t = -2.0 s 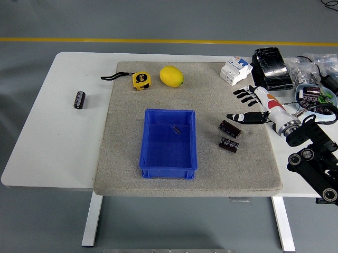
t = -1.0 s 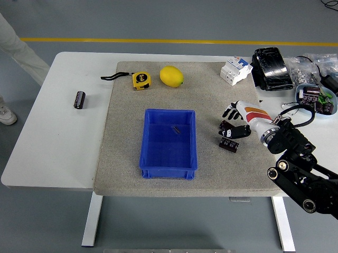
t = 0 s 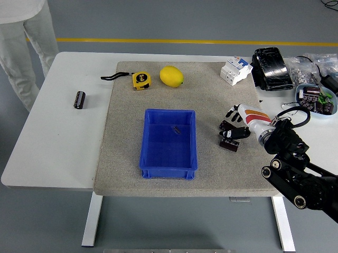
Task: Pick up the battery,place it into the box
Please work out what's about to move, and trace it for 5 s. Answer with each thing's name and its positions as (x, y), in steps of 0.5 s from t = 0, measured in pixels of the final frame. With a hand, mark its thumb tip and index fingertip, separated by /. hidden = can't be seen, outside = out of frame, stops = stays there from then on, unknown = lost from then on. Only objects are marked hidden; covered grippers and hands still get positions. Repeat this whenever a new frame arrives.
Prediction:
black cylindrical battery: (230, 129) (230, 130) (231, 130) (232, 129) (235, 129) (237, 130) (237, 129) (239, 128) (241, 130) (242, 129) (245, 131)
black cylindrical battery: (229, 144) (230, 144) (229, 155) (228, 156) (229, 152) (230, 149) stops
five-fingered robot hand: (220, 133)/(226, 116) (221, 132)/(229, 122) (224, 134)/(231, 124) (226, 134)/(231, 123) (230, 134)/(229, 126) (232, 134)/(228, 127) (232, 134)/(229, 127) (231, 131)/(230, 126) (231, 135)/(231, 131) (230, 132)/(233, 126) (231, 133)/(234, 123)

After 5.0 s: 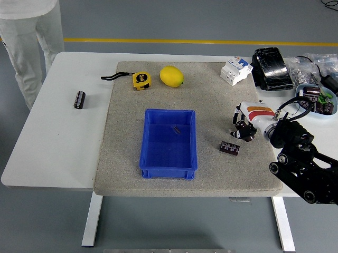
black cylindrical battery: (245, 131) (243, 131) (245, 133) (247, 134) (249, 135) (251, 133) (250, 132) (251, 132) stops
five-fingered robot hand: (231, 133)/(234, 123) (230, 134)/(234, 125) (233, 135)/(238, 125) (233, 132)/(241, 125) (236, 132)/(243, 124) (235, 132)/(247, 119) (239, 137)/(251, 124) (241, 138)/(253, 127) (243, 137)/(255, 127) stops

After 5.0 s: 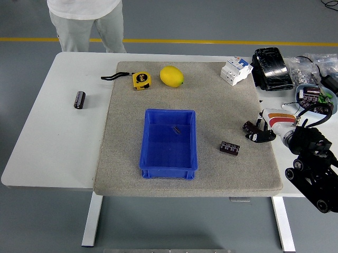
black cylindrical battery: (253, 130) (252, 130) (251, 130) (252, 130) (252, 130) (249, 130) (247, 130) (245, 132) (240, 129) (237, 131) (237, 131)
five-fingered robot hand: (246, 135)/(257, 126) (246, 136)/(256, 126) (245, 136)/(253, 126) (246, 137)/(253, 125) (247, 137)/(253, 125) (248, 137)/(251, 125) (247, 138)/(249, 124) (243, 139)/(245, 127) (239, 135)/(242, 124) (235, 137)/(240, 126) (234, 137)/(240, 127)

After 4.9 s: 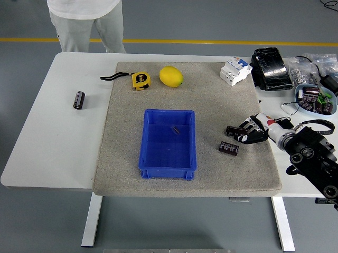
black cylindrical battery: (237, 132) (236, 129) (230, 120) (220, 111) (192, 118) (174, 131) (173, 151) (175, 159) stops
five-fingered robot hand: (234, 138)/(239, 127) (233, 134)/(240, 124) (227, 125)/(233, 115) (217, 117)/(223, 106) (190, 125)/(194, 112) (174, 133)/(173, 118) (179, 136)/(173, 114) (195, 132)/(191, 106) (211, 141)/(210, 120) (220, 149)/(220, 132) (221, 153)/(223, 138)
human hand with smartwatch: outside outside outside outside outside outside outside outside (195, 67)/(199, 75) (190, 77)/(196, 87) (188, 76)/(195, 88)

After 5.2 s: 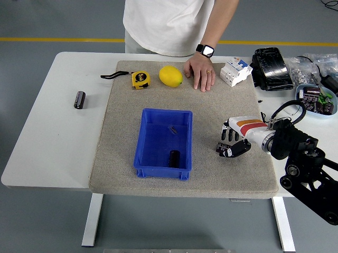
black cylindrical battery: (226, 150) (226, 149) (226, 149) (227, 147) (229, 144) stops
five-fingered robot hand: (220, 154)/(222, 140) (220, 154)/(223, 140) (219, 155)/(223, 141) (221, 153)/(227, 140) (225, 151)/(230, 138) stops

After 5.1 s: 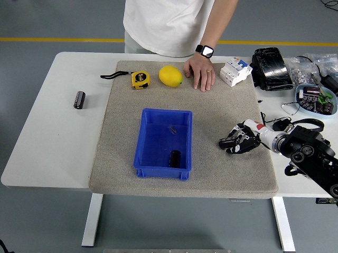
black cylindrical battery: (229, 143) (228, 145) (226, 145) (224, 137) (204, 129) (168, 132) (166, 132) (162, 139) (159, 145) stops
five-fingered robot hand: (227, 151)/(228, 137) (222, 153)/(222, 140) (220, 148)/(223, 139) (217, 141)/(221, 131) (198, 135)/(201, 122) (164, 139)/(164, 126) (161, 137)/(159, 125) (163, 127)/(161, 110) (179, 90)/(178, 66) (200, 42)/(204, 16) outside
human hand with smartwatch: (188, 76)/(195, 88) (188, 76)/(195, 88) (188, 76)/(195, 88) (188, 76)/(195, 88) (186, 75)/(195, 87) (173, 55)/(183, 64) (130, 23)/(139, 30) outside outside outside outside

